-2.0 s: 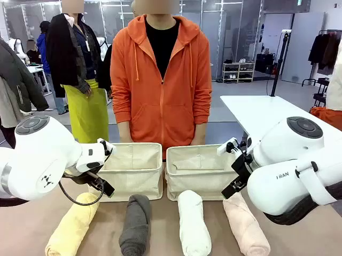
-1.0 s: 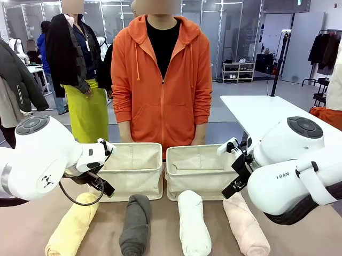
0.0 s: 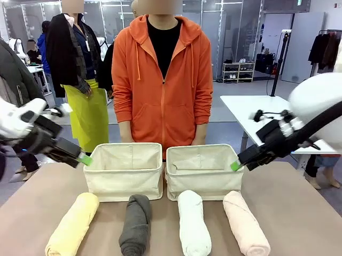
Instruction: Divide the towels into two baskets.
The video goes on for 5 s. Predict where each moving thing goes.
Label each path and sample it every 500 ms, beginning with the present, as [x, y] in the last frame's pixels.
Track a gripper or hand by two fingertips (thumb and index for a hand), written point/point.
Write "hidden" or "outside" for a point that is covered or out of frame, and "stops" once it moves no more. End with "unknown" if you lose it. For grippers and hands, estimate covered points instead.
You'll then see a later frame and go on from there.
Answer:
hand on the left: [135, 150]/[131, 158] [135, 150]/[131, 158] [135, 150]/[131, 158] [137, 147]/[133, 155] [132, 132]/[126, 142] [130, 130]/[124, 140] [130, 130]/[124, 142] [129, 131]/[123, 143] [125, 132]/[120, 145] [123, 133]/[119, 147] [123, 135]/[119, 149]
hand on the right: [191, 151]/[194, 159] [191, 151]/[194, 159] [191, 151]/[194, 159] [194, 151]/[198, 159] [207, 149]/[210, 157] [206, 149]/[209, 157] [201, 150]/[205, 158] [196, 151]/[200, 159] [188, 150]/[192, 158] stops
robot's left gripper: [89, 163]/[77, 165] [27, 141]/[21, 157] outside outside outside outside outside [26, 150]/[11, 165] [54, 173]/[35, 180] [67, 196]/[46, 198] [71, 202]/[49, 202]
robot's right gripper: [248, 168]/[233, 167] [310, 158]/[306, 139] outside outside stops

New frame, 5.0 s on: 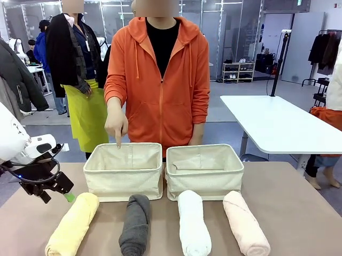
rolled yellow towel: [72, 226] [72, 226] [72, 226] [72, 226] [72, 226] [72, 225] [77, 210] [85, 185] [93, 166] [102, 157] [110, 149]
robot's left gripper: [71, 202]/[49, 202] [71, 201]/[49, 202] [81, 214]/[59, 214] [87, 223]/[66, 224] [85, 230]/[71, 230] [83, 229]/[78, 229] [85, 229]/[78, 229] [88, 211]/[82, 208] [107, 170]/[104, 165] [112, 171]/[109, 166] [119, 152]/[120, 146]

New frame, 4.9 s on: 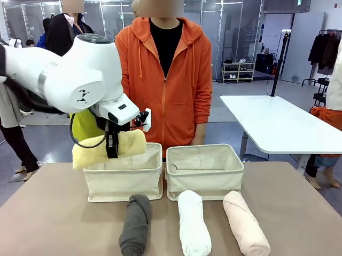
rolled yellow towel: [109, 149] [116, 148] [121, 158] [129, 159] [132, 171] stops
robot's left gripper: [116, 157]/[116, 151] [122, 155]/[125, 149] [126, 165]/[128, 160] [132, 167]/[135, 158] [131, 165]/[136, 152] [131, 165]/[136, 151] [132, 166]/[136, 152] [132, 164]/[136, 150] [113, 149]/[114, 138] [49, 146]/[55, 147] outside

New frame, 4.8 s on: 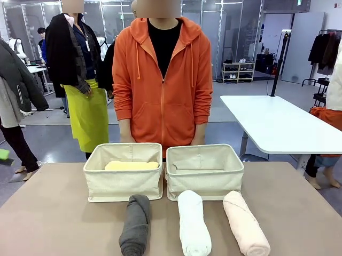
hand on the left: [135, 149]/[131, 157] [140, 148]/[136, 156] [146, 146]/[142, 154] [151, 145]/[145, 154] [149, 144]/[143, 152] [149, 143]/[143, 151] [147, 144]/[142, 152] [145, 144]/[141, 153] [143, 144]/[139, 153] stops
hand on the right: [191, 151]/[194, 159] [194, 147]/[199, 152] [201, 140]/[206, 146] [208, 134]/[214, 147] [205, 135]/[210, 149] [202, 134]/[207, 148] [201, 134]/[206, 148] [199, 133]/[205, 147] stops
robot's left gripper: [9, 157]/[15, 162] outside stops
robot's right gripper: outside outside outside outside outside outside [304, 181]/[290, 161] [273, 197]/[253, 183] [262, 210]/[240, 200] [255, 219]/[232, 212] [252, 226]/[229, 221]

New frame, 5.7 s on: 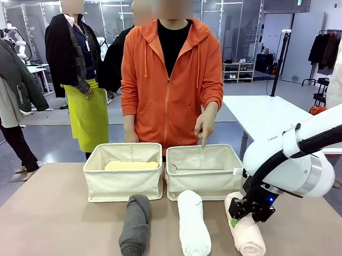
rolled pale pink towel: [244, 225] [246, 220] [254, 202] [255, 205] [240, 175] [210, 145] [205, 141] [208, 148] [203, 159] [202, 165] [201, 169]
hand on the left: [139, 145]/[134, 153] [137, 145]/[133, 153] [137, 146]/[132, 154] [137, 146]/[132, 154] [137, 147]/[132, 155] [135, 147]/[130, 155] stops
robot's right gripper: [244, 228]/[234, 227] [245, 221]/[235, 221] [250, 202]/[241, 206] [250, 204]/[242, 208] [238, 178]/[233, 186] [210, 145]/[212, 152] [204, 141]/[207, 148] [207, 148]/[210, 155] [203, 158]/[205, 163] [202, 155]/[206, 167] [201, 153]/[206, 166]

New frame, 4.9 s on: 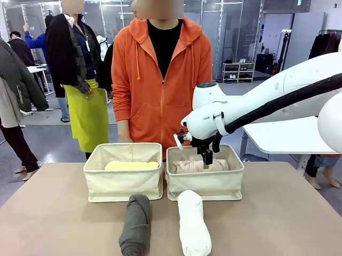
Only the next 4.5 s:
hand on the left: [133, 148]/[129, 156] [134, 148]/[129, 156] [134, 148]/[130, 156] [134, 148]/[130, 156] [134, 148]/[129, 156] [134, 148]/[130, 156] [136, 148]/[132, 156] [140, 147]/[136, 155] [136, 140]/[132, 150] [130, 132]/[125, 143]
hand on the right: outside outside outside outside [192, 151]/[196, 159] [192, 151]/[196, 159] [194, 151]/[197, 159] [197, 150]/[201, 158] [204, 149]/[208, 157] [212, 148]/[215, 157]
robot's right gripper: [201, 154]/[206, 167] [201, 153]/[207, 166] [201, 153]/[206, 166] [201, 153]/[206, 166] [213, 137]/[216, 149] [255, 140]/[254, 145] [311, 159]/[312, 155] outside [339, 186]/[341, 178] [339, 187]/[341, 178]

